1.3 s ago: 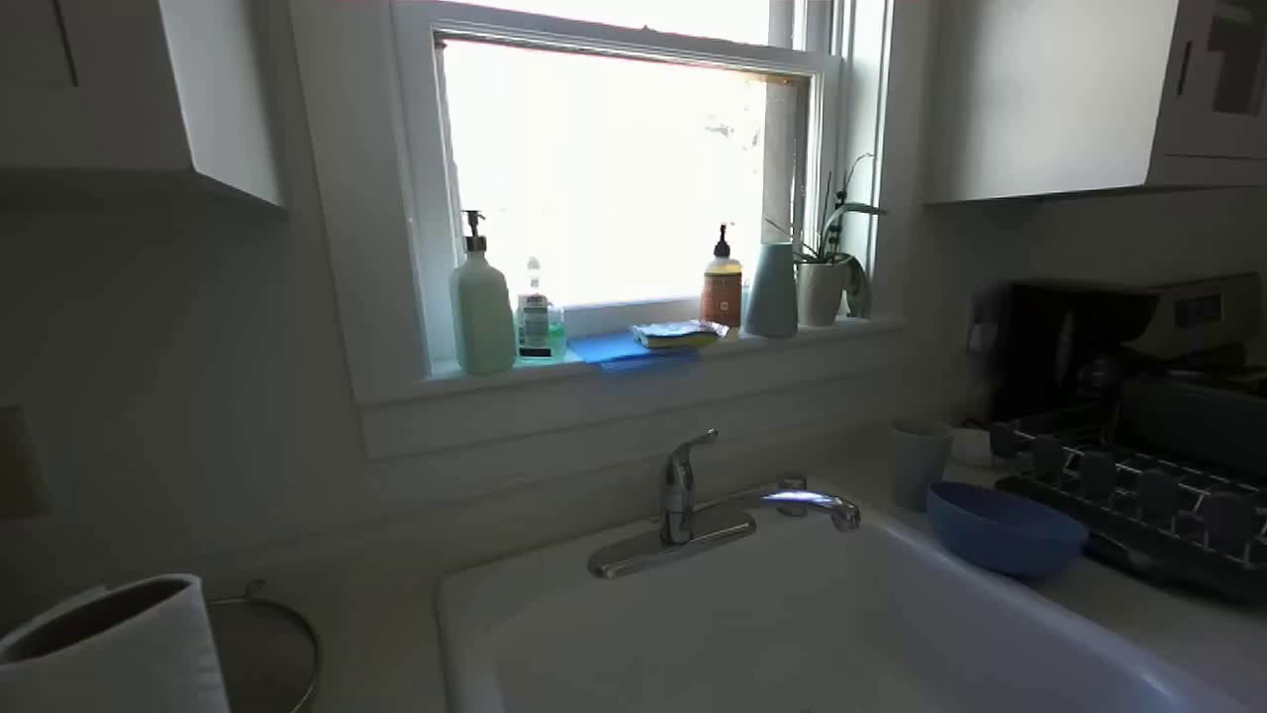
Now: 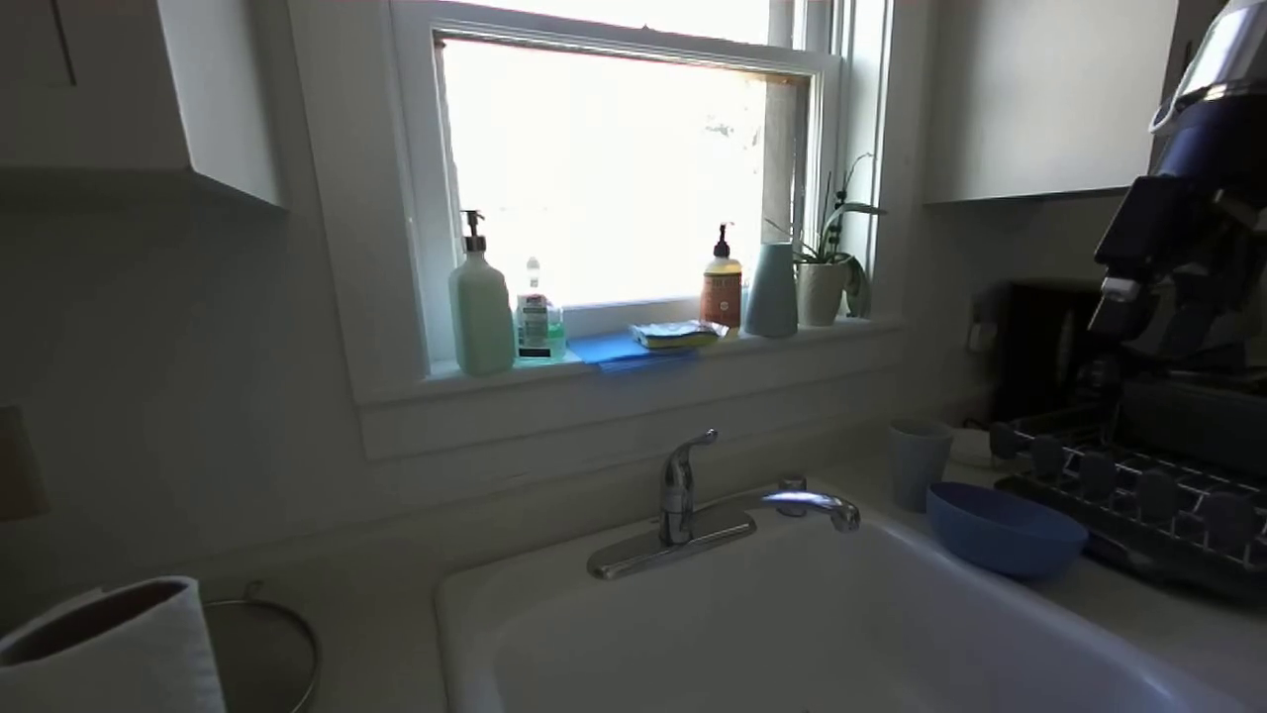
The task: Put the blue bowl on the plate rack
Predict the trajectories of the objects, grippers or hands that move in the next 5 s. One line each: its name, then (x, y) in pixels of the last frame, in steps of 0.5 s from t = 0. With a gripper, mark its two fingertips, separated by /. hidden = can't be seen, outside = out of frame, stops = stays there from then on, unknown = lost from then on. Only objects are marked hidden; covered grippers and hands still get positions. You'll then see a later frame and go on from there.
blue bowl: (1006, 529) (1006, 529) (1006, 529) (1006, 529) (1006, 529) (1006, 529) (1008, 528) (1016, 515) (1048, 458) (1080, 403) (1126, 391)
black robot gripper: (1087, 372)/(1168, 376) (1066, 390)/(1154, 400) (1039, 410)/(1133, 424) (979, 442)/(1063, 451) (927, 470)/(1000, 477) (906, 484)/(964, 495) (921, 489)/(951, 495) (939, 481)/(947, 483) (970, 417)/(978, 420) (1004, 357)/(1011, 361) (1056, 337)/(1063, 343)

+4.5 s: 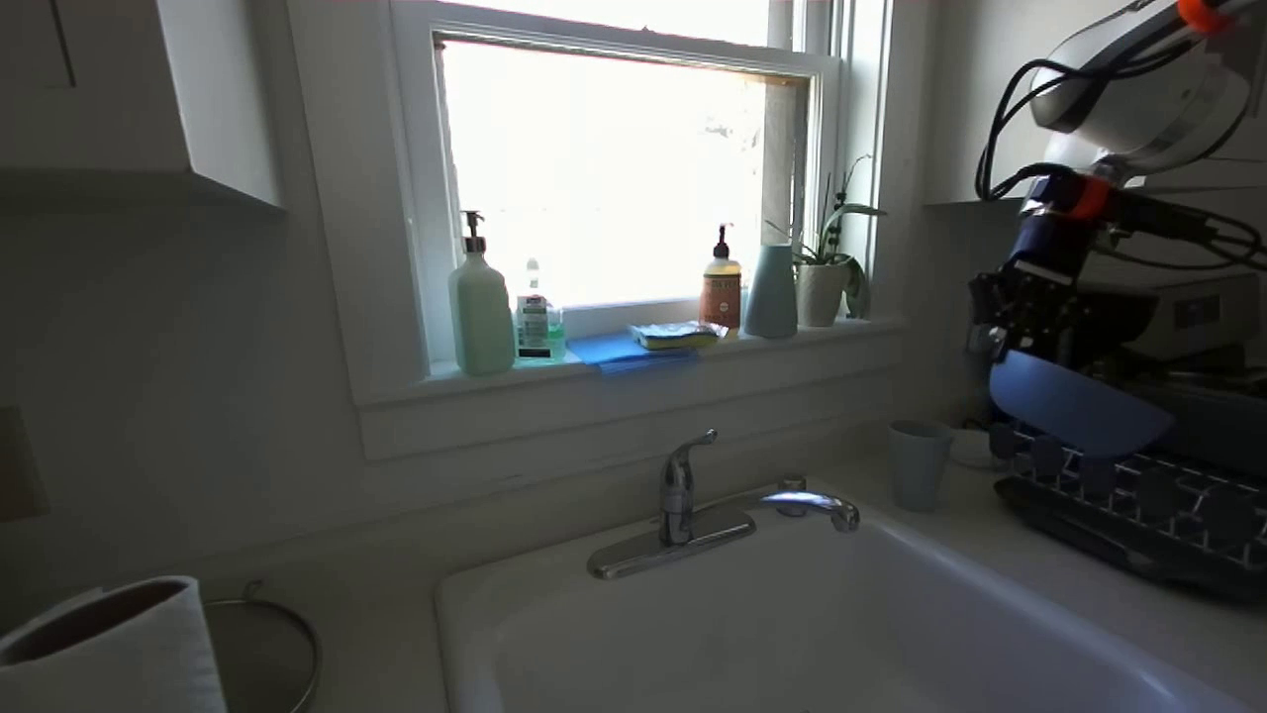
blue bowl: (1077, 404) (1125, 390) (1136, 395) (1144, 398) (1130, 402) (1124, 405) (1118, 407) (1087, 412) (1071, 417) stops
black robot gripper: (1000, 358)/(1008, 362) (1054, 337)/(1062, 343) (1072, 341)/(1080, 347) (1089, 342)/(1097, 348) (1086, 344)/(1094, 350) (1083, 347)/(1091, 353) (1077, 347)/(1085, 353) (1050, 354)/(1058, 360) (1036, 361)/(1045, 367) (1024, 344)/(1060, 374) (1021, 324)/(1079, 374)

